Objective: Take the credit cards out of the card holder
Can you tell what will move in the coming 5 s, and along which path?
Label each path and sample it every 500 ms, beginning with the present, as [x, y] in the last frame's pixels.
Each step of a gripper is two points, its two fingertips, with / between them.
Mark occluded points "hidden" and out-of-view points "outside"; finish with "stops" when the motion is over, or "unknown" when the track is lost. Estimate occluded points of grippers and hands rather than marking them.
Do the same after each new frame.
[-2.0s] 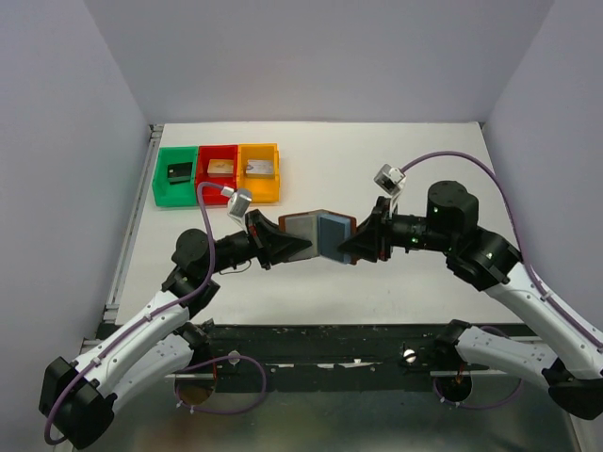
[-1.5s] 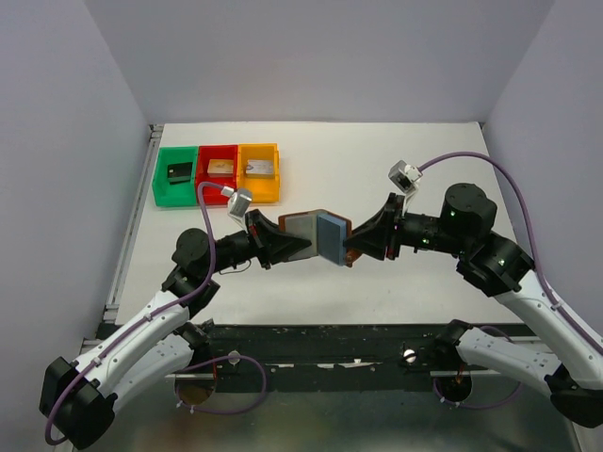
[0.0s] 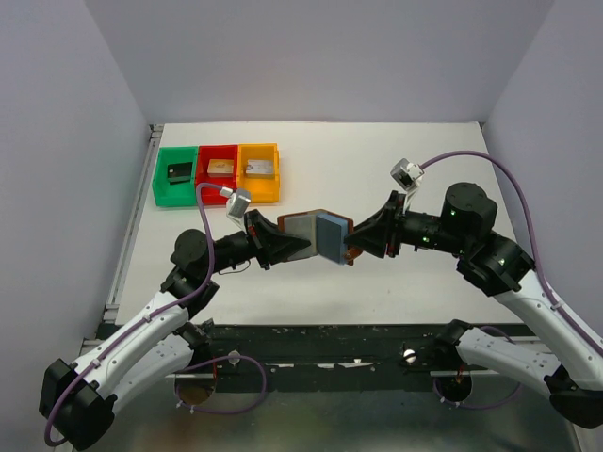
brown card holder: [316, 236] [317, 236] [322, 235] [325, 238] [328, 237] [327, 241] [325, 245] stops
robot's left gripper: [310, 239]/[310, 239] [310, 239]/[310, 239] [314, 237]/[314, 237] [309, 227]/[315, 241] [310, 228]/[316, 240] [312, 236]/[312, 236] [308, 241]/[308, 241] [315, 241]/[315, 241] [316, 239]/[316, 239] [307, 240]/[316, 239] [288, 243]/[302, 241]
robot's right gripper: [344, 238]/[347, 232] [342, 238]/[345, 232] [339, 237]/[340, 235] [343, 238]/[343, 238] [346, 237]/[346, 237] [345, 238]/[348, 236] [351, 238]/[366, 233] [338, 252]/[345, 250] [334, 249]/[339, 249] stops

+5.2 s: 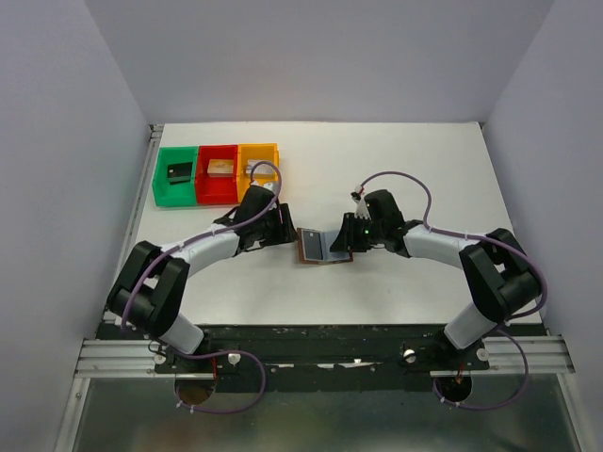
robot's left gripper: [283, 239]/[298, 237] [315, 239]/[322, 238] [312, 251]/[316, 250] [311, 250]/[315, 249] [310, 249]/[316, 248] [308, 248]/[316, 247] [305, 242]/[312, 241] [300, 247]/[302, 247] [298, 249]/[301, 248] stops
robot's right gripper: [331, 249]/[336, 249] [331, 249]/[336, 249] [343, 244]/[349, 245] [358, 247]/[363, 248] [365, 241]/[371, 243] [348, 221]/[355, 223] [327, 228]/[334, 229] [318, 236]/[324, 238] [316, 242]/[321, 244] stops

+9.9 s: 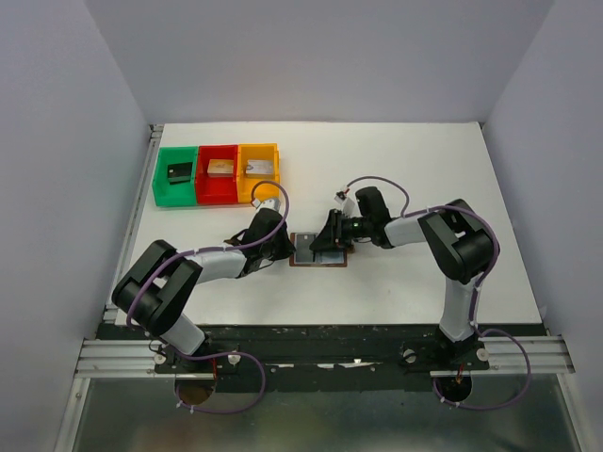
black credit card: [304, 249] [305, 247] [307, 247] [308, 247] [310, 248] [312, 249] [316, 249] [319, 248] [324, 246] [334, 244] [346, 236]
robot's left gripper: [295, 248]/[295, 248] [296, 248]/[296, 248] [298, 247]/[298, 247] [299, 248]/[300, 248] [299, 250]/[299, 250] [299, 250]/[299, 250] [300, 249]/[300, 249] [300, 249]/[300, 249] [299, 249]/[299, 249] [299, 249]/[299, 249] [298, 238]/[317, 235]
robot's right gripper: [310, 248]/[314, 250] [308, 246]/[312, 249] [307, 247]/[311, 250] [307, 247]/[311, 250] [308, 249]/[312, 251] [311, 250]/[315, 252] [315, 249]/[318, 251] [319, 249]/[321, 250] [323, 249]/[323, 249] [335, 247]/[335, 247] [352, 234]/[352, 234]

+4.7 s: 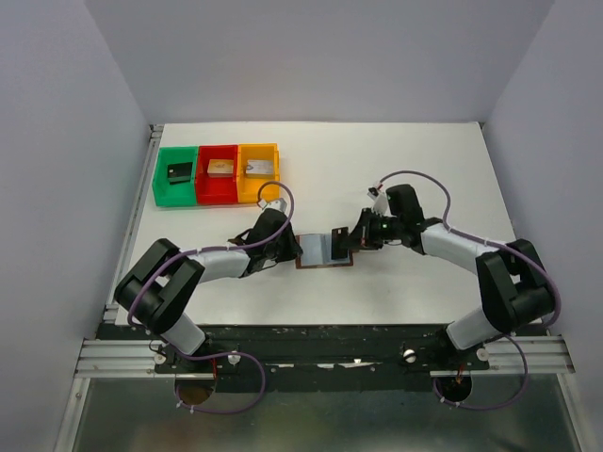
black credit card: [340, 243] [350, 231] [343, 245] [337, 258] [331, 272] [321, 255] [262, 219] [235, 223] stops
robot's left gripper: [299, 251]/[302, 250] [298, 214]/[319, 214] [306, 216]/[312, 233] [316, 244]/[314, 258] [322, 261]/[321, 264] [310, 249]/[310, 249] [254, 217]/[254, 217] [230, 220]/[230, 220] [230, 216]/[230, 216] [229, 217]/[229, 217] [227, 220]/[229, 219]
robot's right gripper: [343, 245]/[343, 245] [352, 235]/[352, 235] [339, 264]/[339, 264] [337, 276]/[337, 276] [334, 274]/[334, 274] [342, 259]/[351, 245] [354, 235]/[373, 227] [339, 248]/[355, 242] [333, 252]/[348, 245] stops

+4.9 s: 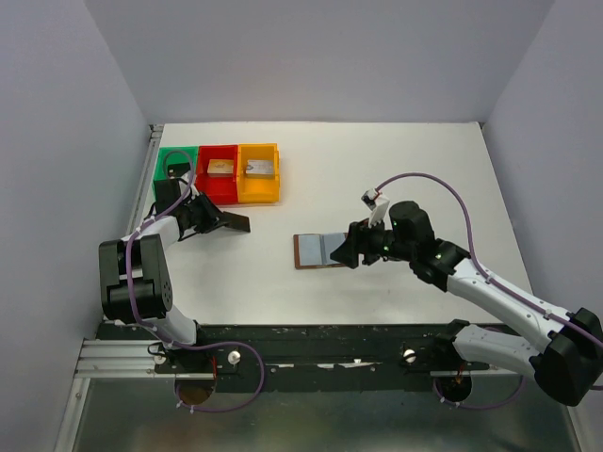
robot's left gripper: [227, 219]/[229, 218] [222, 223]/[226, 220] [213, 220]/[220, 216] [237, 221]/[263, 214] [252, 235]/[274, 227] [256, 237]/[277, 230] [270, 233]/[293, 227] [301, 245]/[319, 242] [316, 245]/[331, 246] [317, 248]/[333, 249] [319, 249]/[334, 251]
robot's right gripper: [331, 255]/[345, 248] [332, 256]/[346, 248] [337, 251]/[354, 245] [351, 246]/[370, 244] [348, 240]/[364, 238] [355, 248]/[362, 246] [356, 246]/[356, 246] [353, 254]/[353, 254] [348, 249]/[348, 249] stops

